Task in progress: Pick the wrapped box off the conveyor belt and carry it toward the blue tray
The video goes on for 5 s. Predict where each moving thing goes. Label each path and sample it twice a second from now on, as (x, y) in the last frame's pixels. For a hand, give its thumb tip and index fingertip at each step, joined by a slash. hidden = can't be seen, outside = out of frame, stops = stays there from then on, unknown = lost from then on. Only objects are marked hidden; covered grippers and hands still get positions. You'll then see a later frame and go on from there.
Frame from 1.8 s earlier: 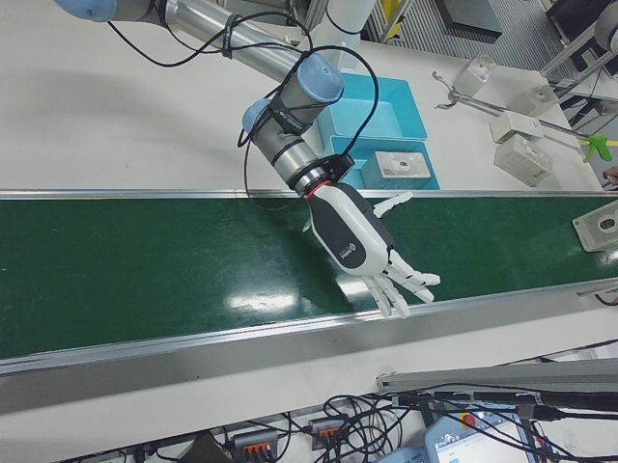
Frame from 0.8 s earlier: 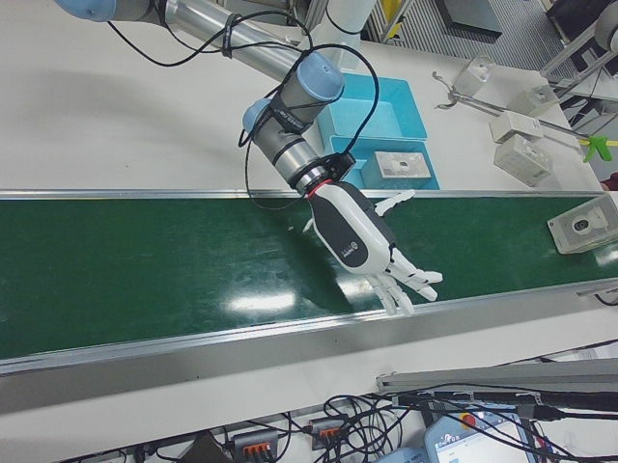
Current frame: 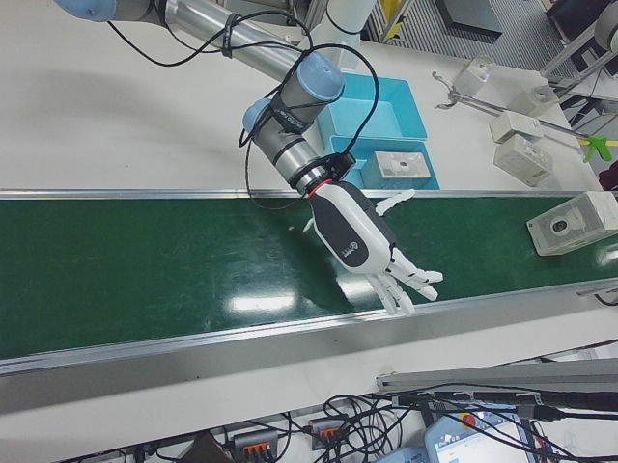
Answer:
large wrapped white box: (573, 223) (560, 224) (547, 224) (533, 225) (517, 226) (501, 226) (484, 227) (466, 227) (450, 227) (442, 220) (434, 214)
small wrapped white box: (474, 75) (474, 75) (474, 75) (474, 75) (474, 75) (474, 75) (477, 77) (483, 79) (494, 85) (531, 113) (569, 142)
small wrapped white box: (533, 101) (533, 101) (533, 101) (538, 101) (565, 102) (592, 102) hidden hidden hidden hidden hidden
medium wrapped white box: (522, 160) (523, 159) (523, 157) (523, 156) hidden hidden hidden hidden (604, 180) stops
metal reacher with green handle: (526, 117) (526, 117) (526, 117) (526, 117) (526, 117) (526, 117) (526, 117) (526, 117) (528, 117) (541, 123) (555, 128)
white robot hand: (413, 193)/(442, 277) (415, 190)/(444, 275) (416, 187)/(446, 273) (417, 184)/(448, 272) (418, 186)/(448, 271) (419, 187)/(448, 270) (419, 187)/(447, 269) (418, 188)/(446, 268) (418, 188)/(445, 266) (414, 185)/(442, 256) (411, 183)/(439, 246)
human hand on the left: outside outside outside (543, 134)/(532, 120) (565, 115)/(563, 103) (588, 96)/(594, 87) (575, 87)/(582, 76) (534, 87)/(536, 69) (499, 86)/(495, 63) outside outside

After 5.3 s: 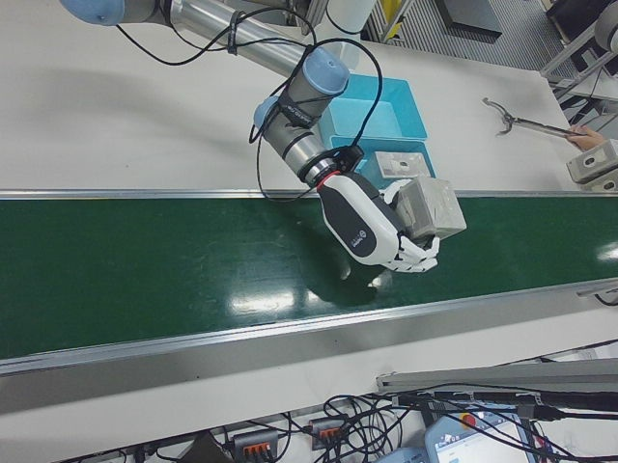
large wrapped white box: (429, 209) (448, 166) (459, 137) (457, 132) (447, 147) (432, 176) stops
small wrapped white box: (595, 161) (595, 161) (595, 161) (594, 160) (594, 160) (594, 160) (595, 164) (603, 189) (611, 214) (615, 231) (612, 231)
metal reacher with green handle: (564, 131) (551, 119) (540, 113) (533, 118) (529, 121) stops
white robot hand: (408, 181)/(437, 239) (430, 141)/(457, 199) (441, 112)/(468, 169) (437, 104)/(465, 157) (437, 100)/(473, 158) (445, 107)/(489, 171) (445, 121)/(487, 176) (419, 139)/(454, 211) (393, 158)/(421, 246) (375, 173)/(396, 270) (372, 178)/(388, 273)
human hand on the right: (572, 127)/(566, 136) outside outside outside outside outside outside outside outside (591, 175)/(586, 180) (599, 149)/(597, 158)

